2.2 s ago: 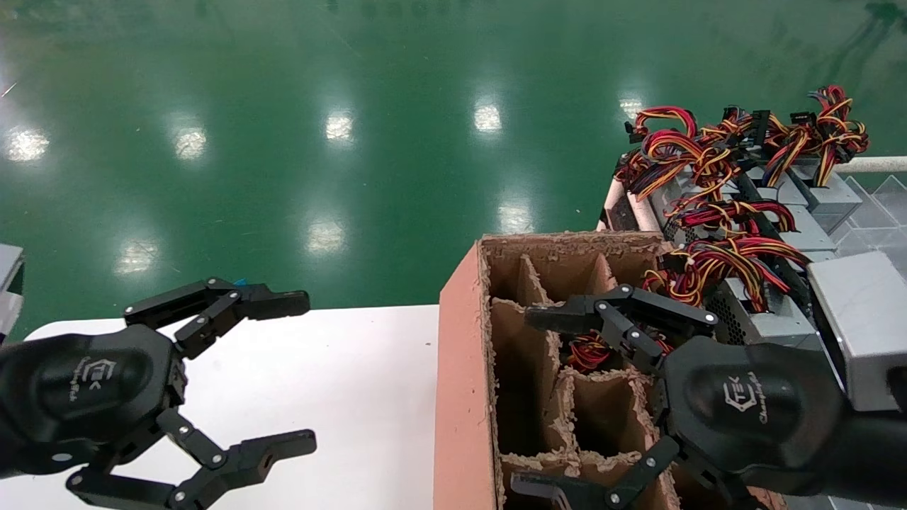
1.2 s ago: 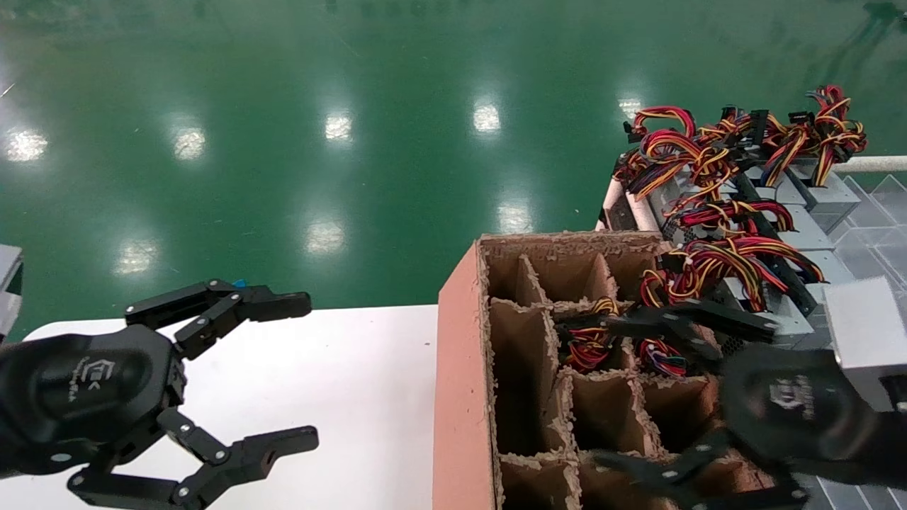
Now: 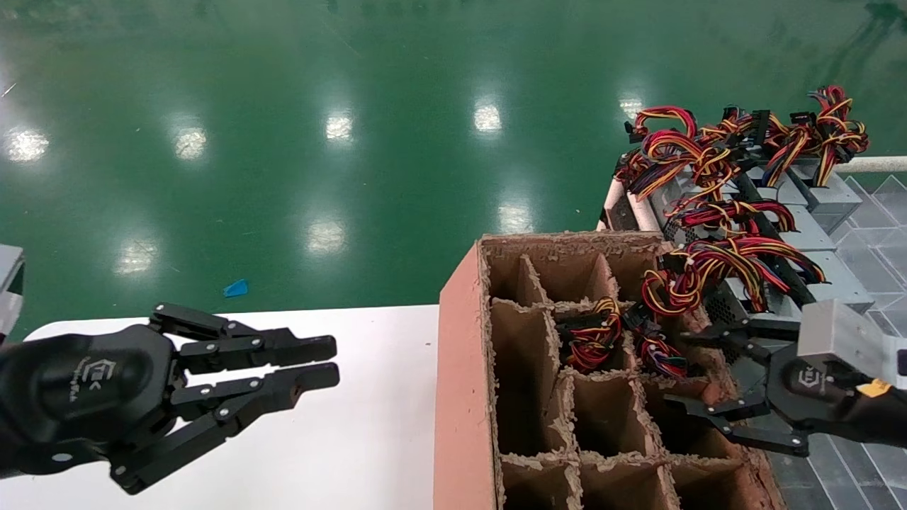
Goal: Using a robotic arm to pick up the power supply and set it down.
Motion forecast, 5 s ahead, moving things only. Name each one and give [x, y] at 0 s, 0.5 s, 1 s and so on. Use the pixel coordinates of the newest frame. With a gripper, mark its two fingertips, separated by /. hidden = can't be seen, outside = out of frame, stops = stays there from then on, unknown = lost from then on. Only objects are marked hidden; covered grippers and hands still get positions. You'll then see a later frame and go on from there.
gray power supply with colored cables: [658, 370] [658, 370] [656, 361] [657, 338] [659, 310] [744, 239] [855, 160] hidden [889, 336] [888, 322] [885, 299]
right gripper: [677, 337]/[665, 399] [671, 349]/[666, 373] [671, 331]/[668, 345] [674, 289]/[671, 304] [679, 242]/[676, 259] outside outside outside outside outside outside

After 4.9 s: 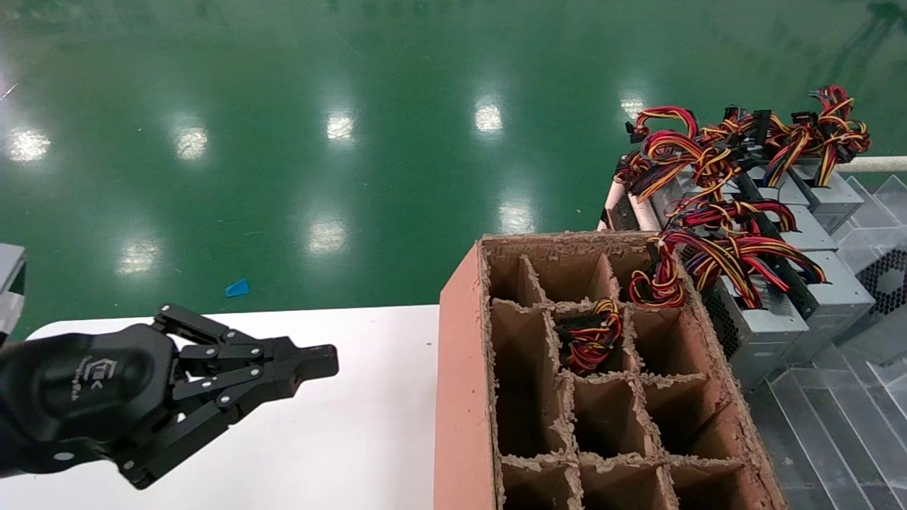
left gripper: [336, 354]/[337, 367] [335, 354]/[336, 367] [336, 354]/[337, 367] [335, 354]/[336, 367] [335, 354]/[336, 367] [335, 354]/[337, 367] [334, 346]/[336, 375] [327, 326]/[333, 400] [315, 308]/[323, 427] [307, 302]/[314, 441] [306, 302]/[313, 441]
right gripper: outside outside outside outside outside outside [809, 143]/[760, 243] [669, 204]/[640, 321] [564, 282]/[547, 427] [518, 328]/[505, 498] [525, 320]/[510, 486]

